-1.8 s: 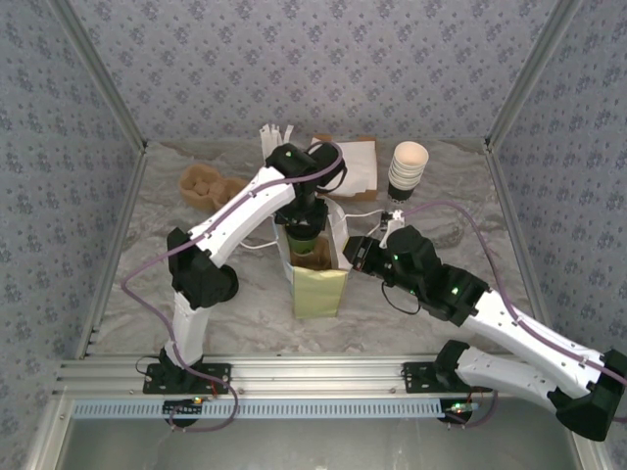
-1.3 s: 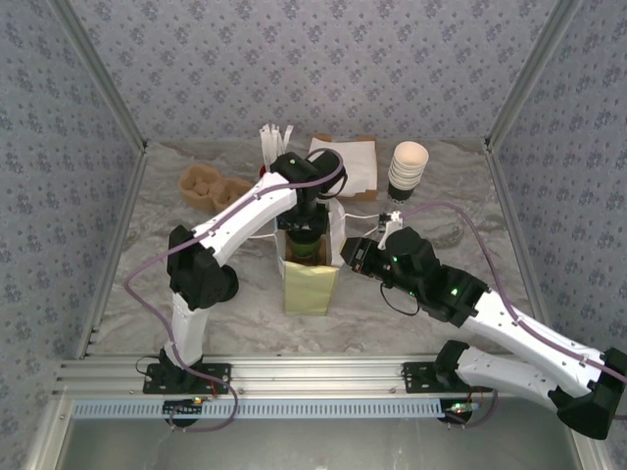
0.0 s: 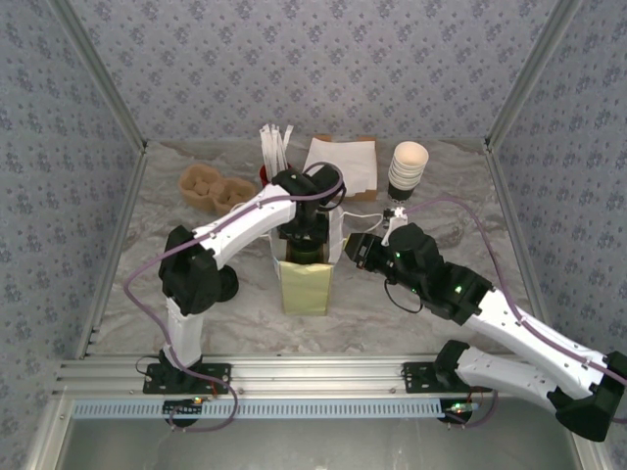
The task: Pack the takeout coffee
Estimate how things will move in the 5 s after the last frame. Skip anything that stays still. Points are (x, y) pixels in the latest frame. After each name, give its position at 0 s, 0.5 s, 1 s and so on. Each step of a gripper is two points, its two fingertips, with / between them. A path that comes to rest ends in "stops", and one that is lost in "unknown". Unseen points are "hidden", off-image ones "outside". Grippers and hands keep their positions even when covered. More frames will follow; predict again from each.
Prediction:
green coffee cup with black lid: (306, 246) (306, 247) (306, 248) (306, 249) (306, 249) (306, 249) (307, 243) (308, 233) (310, 227) (313, 234) (312, 241)
robot's left gripper: (294, 237)/(315, 239) (293, 238)/(315, 240) (294, 240)/(315, 241) (294, 241)/(315, 243) (294, 238)/(315, 240) (291, 239)/(319, 241) (287, 237)/(323, 241) (284, 231)/(322, 236) (285, 225)/(323, 229) (287, 229)/(325, 235) (288, 233)/(325, 242)
robot's right gripper: (347, 239)/(353, 241) (349, 240)/(356, 242) (351, 241)/(357, 243) (351, 241)/(357, 243) (351, 241)/(357, 243) (351, 240)/(358, 243) (351, 241)/(357, 243) (350, 241)/(357, 243) (351, 241)/(357, 243) (351, 238)/(361, 241) (379, 202)/(394, 208)

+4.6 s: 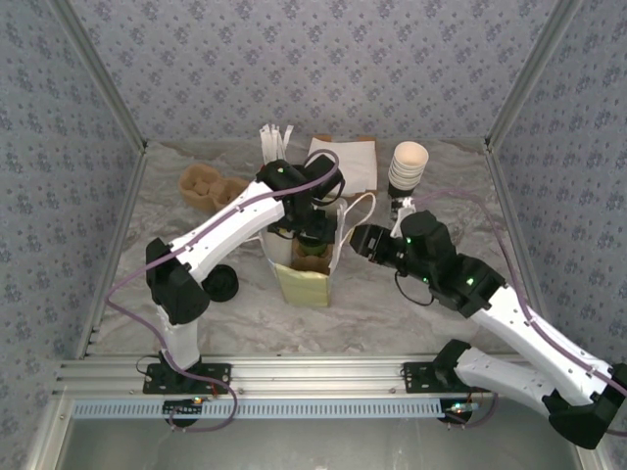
paper gift bag: (305, 252) (301, 258) (312, 256) (325, 268) (334, 271) (345, 280) (354, 281) (360, 282) (356, 280) (348, 271) (343, 257)
green coffee cup with black lid: (313, 236) (312, 242) (323, 245) (339, 250) (349, 258) (359, 267) (366, 271) (369, 273) (366, 270) (356, 260) (343, 249)
brown pulp cup carrier: (311, 259) (308, 263) hidden hidden hidden (350, 286) (355, 289) (358, 291) (356, 288) (350, 280) (342, 267)
robot's left gripper: (287, 230)/(325, 237) (288, 233)/(325, 242) (291, 227)/(329, 236) (289, 227)/(327, 237) (305, 227)/(344, 237) (324, 220)/(364, 232) (346, 205)/(373, 216) (341, 216)/(365, 228) (350, 221)/(356, 224) (331, 210)/(334, 211) (305, 202)/(329, 209)
robot's right gripper: (352, 233)/(364, 237) (377, 202)/(393, 207) (345, 202)/(359, 201) (344, 220)/(358, 219) (379, 213)/(392, 216) (396, 224)/(408, 233) (395, 226)/(407, 235) (399, 228)/(411, 237) (402, 225)/(414, 234) (410, 217)/(422, 225) (410, 217)/(422, 227)

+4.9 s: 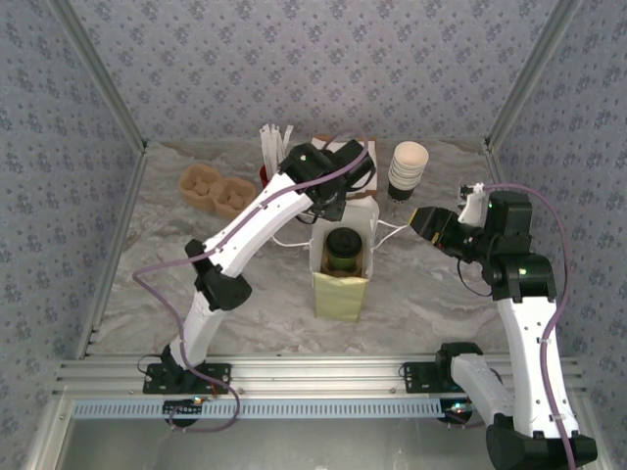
robot's left gripper: (311, 204)/(326, 209) (256, 169)/(291, 172) (213, 150)/(242, 146) (253, 139)/(277, 139) (273, 138)/(287, 137) (271, 136)/(281, 135) (264, 153)/(275, 150) (262, 164)/(271, 162) (262, 143)/(272, 141) (267, 144)/(276, 143) (273, 142)/(280, 141)
robot's right gripper: (410, 218)/(422, 227) (416, 213)/(430, 222) (447, 198)/(467, 210) (458, 187)/(479, 200) (455, 182)/(475, 195) (456, 179)/(477, 191) (454, 180)/(472, 191) (439, 187)/(455, 196) (430, 189)/(447, 197) stops

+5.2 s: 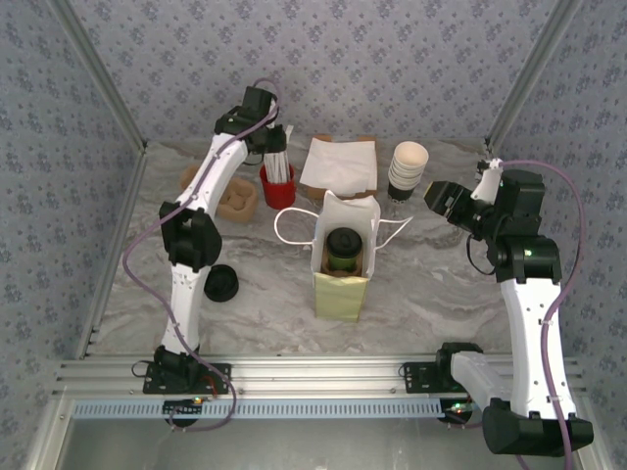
white wrapped straw: (278, 160) (279, 151) (279, 143) (282, 152) (284, 166) (285, 168) (290, 181) (305, 222) stops
robot's left gripper: (275, 144)/(280, 143) (277, 140)/(278, 140) (278, 118)/(278, 118) (277, 131)/(278, 131) (276, 134)/(276, 134) (275, 141)/(275, 141) (273, 142)/(276, 142) (273, 145)/(281, 144) (286, 156)/(302, 156) (281, 160)/(300, 161) (241, 147)/(267, 149)
robot's right gripper: (428, 190)/(445, 199) (428, 190)/(445, 199) (428, 190)/(445, 199) (427, 191)/(445, 200) (427, 192)/(444, 201) (415, 187)/(431, 195) (392, 158)/(408, 163) (393, 157)/(409, 162) (394, 159)/(410, 165) (398, 163)/(415, 167) (401, 171)/(418, 175)

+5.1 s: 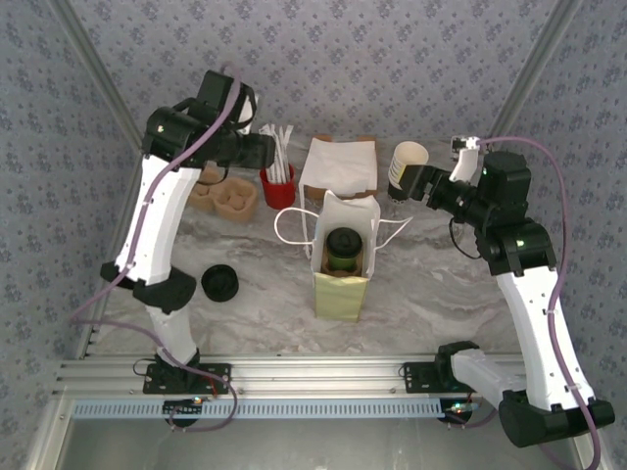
white wrapped straw: (305, 222) (305, 222) (305, 222) (305, 222) (305, 222) (304, 221) (288, 199) (267, 168) (276, 154) (318, 175) (346, 207)
robot's left gripper: (242, 151)/(267, 154) (254, 206)/(276, 203) (283, 211)/(302, 207) (294, 207)/(309, 204) (298, 209)/(311, 207) (303, 205)/(307, 205) (298, 183)/(300, 183) (261, 147)/(263, 147) (272, 126)/(275, 127) (329, 150)/(332, 151) (350, 189)/(353, 191)
robot's right gripper: (401, 171)/(418, 175) (396, 180)/(413, 184) (396, 182)/(413, 187) (396, 182)/(413, 187) (398, 182)/(416, 186) (406, 180)/(425, 184) (411, 182)/(430, 187) (414, 184)/(433, 188) (416, 181)/(435, 186) (419, 176)/(438, 182) (417, 166)/(437, 173)

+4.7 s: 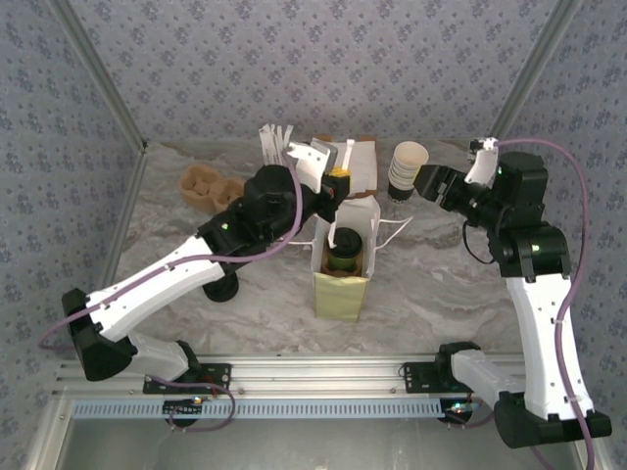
paper gift bag: (343, 257) (343, 257) (343, 257) (343, 257) (343, 257) (342, 257) (325, 256) (287, 256) (275, 257) stops
green coffee cup with black lid: (343, 249) (343, 249) (343, 249) (343, 249) (343, 249) (343, 249) (326, 247) (288, 248) (280, 250) stops
brown pulp cup carrier: (342, 267) (342, 267) (342, 267) (342, 267) (342, 267) (341, 267) (323, 266) (287, 267) (280, 268) stops
white wrapped straw: (340, 193) (352, 219) (363, 245) (365, 250) (365, 250) (365, 250) (348, 248) (309, 247) (301, 248) stops
robot's left gripper: (346, 171)/(350, 173) (349, 197)/(353, 199) (335, 194)/(351, 203) (294, 167)/(319, 173) (305, 220)/(324, 225) (313, 227)/(324, 229) (303, 224)/(304, 224) (255, 229)/(256, 229) (235, 228)/(253, 228) (222, 215)/(240, 215) (221, 213)/(239, 213)
robot's right gripper: (418, 172)/(437, 179) (416, 160)/(435, 168) (401, 149)/(419, 156) (385, 138)/(402, 144) (375, 139)/(392, 143) (369, 140)/(386, 144) (358, 145)/(374, 148) (335, 155)/(350, 156) (322, 160)/(338, 160) (326, 165)/(342, 165) (334, 167)/(351, 166)

